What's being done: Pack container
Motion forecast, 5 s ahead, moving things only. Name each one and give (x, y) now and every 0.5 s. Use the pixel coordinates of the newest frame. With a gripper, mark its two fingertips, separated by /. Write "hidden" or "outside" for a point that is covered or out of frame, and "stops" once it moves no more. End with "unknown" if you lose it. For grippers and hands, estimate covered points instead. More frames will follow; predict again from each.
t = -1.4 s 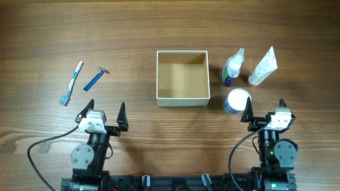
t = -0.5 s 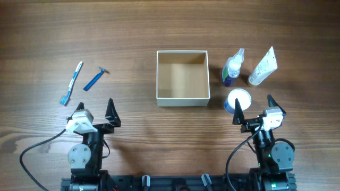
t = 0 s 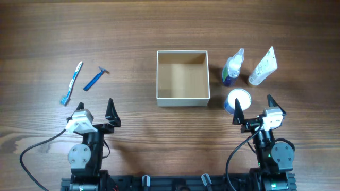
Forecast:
white tube: (263, 68) (263, 68) (263, 68) (263, 68) (263, 68) (263, 68) (263, 68) (263, 68) (263, 68) (263, 68) (252, 65)
robot's right gripper: (238, 99)/(267, 96) (238, 99)/(267, 96) (237, 99)/(267, 95) (237, 99)/(267, 95) (225, 104)/(247, 97) (231, 82)/(259, 78) (237, 50)/(266, 52) (235, 50)/(264, 52) (253, 45)/(284, 51) (261, 53)/(283, 59) (274, 62)/(275, 62)

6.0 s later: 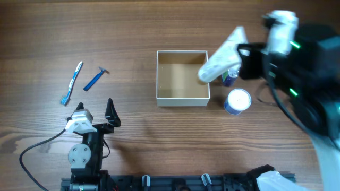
white tube: (223, 57) (209, 55) (204, 52) (200, 57) (198, 60) stops
robot's right gripper: (237, 46)/(237, 46) (202, 41)/(203, 41) (208, 35)/(208, 35) (206, 36)/(209, 36) (203, 37)/(212, 36) (224, 44)/(256, 47) (226, 49)/(253, 55) (224, 58)/(246, 63) (227, 63)/(244, 67) (229, 64)/(239, 67) (241, 62)/(252, 65)

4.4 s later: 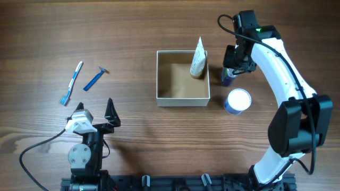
clear pump bottle with blue liquid: (232, 70) (236, 64) (239, 77) (211, 74) (205, 76) (202, 80) (202, 82) stops
robot's right gripper: (229, 65)/(240, 67) (236, 60)/(247, 62) (239, 75)/(251, 78) (211, 72)/(222, 72) (205, 72)/(216, 73) (203, 75)/(214, 76) (199, 73)/(211, 73) (200, 72)/(213, 72) (208, 69)/(238, 71) (228, 87)/(256, 94) (227, 91)/(253, 99)

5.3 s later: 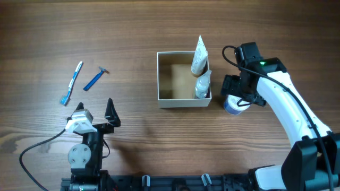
blue jar with white lid: (237, 101) (238, 101) (241, 101) (244, 101) (236, 95) (204, 80) (176, 67) (175, 69) (173, 71) (171, 70) (171, 70)
robot's right gripper: (227, 92)/(253, 99) (227, 93)/(251, 102) (228, 97)/(247, 104) (231, 98)/(250, 105) (235, 92)/(257, 96) (187, 91)/(208, 85) (168, 66)/(189, 59) (166, 67)/(185, 62) (161, 69)/(182, 64) (159, 65)/(183, 57) (217, 40)/(248, 45)

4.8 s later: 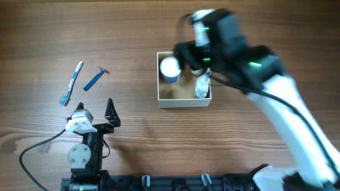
blue and white toothbrush: (71, 84) (71, 84) (71, 84) (71, 84) (71, 84) (71, 84) (71, 84) (71, 84) (77, 84) (87, 85) (132, 68)
robot's left gripper: (82, 103)/(109, 99) (83, 103)/(110, 99) (98, 102)/(121, 101) (73, 81)/(101, 71) (56, 73)/(81, 61) (56, 85)/(78, 75) (62, 81)/(79, 76) (71, 83)/(83, 82) (76, 83)/(80, 82) (86, 86)/(86, 86) (128, 62)/(128, 62)
robot's right gripper: (178, 50)/(208, 45) (264, 40)/(291, 58) (269, 41)/(295, 60) stops

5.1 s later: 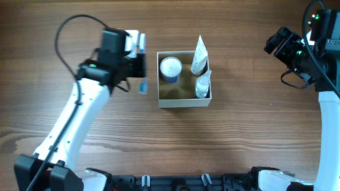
blue and white toothbrush: (142, 64) (162, 65) (182, 65) (186, 68) (185, 78) stops
robot's left gripper: (143, 62)/(143, 62) (184, 70)/(184, 70) (186, 65)/(187, 65) (185, 64)/(187, 64) (183, 70)/(187, 71) (179, 69)/(190, 70) (112, 56)/(140, 54) (91, 73)/(108, 71) (90, 75)/(106, 75) (97, 78)/(102, 78) (101, 82)/(101, 82)

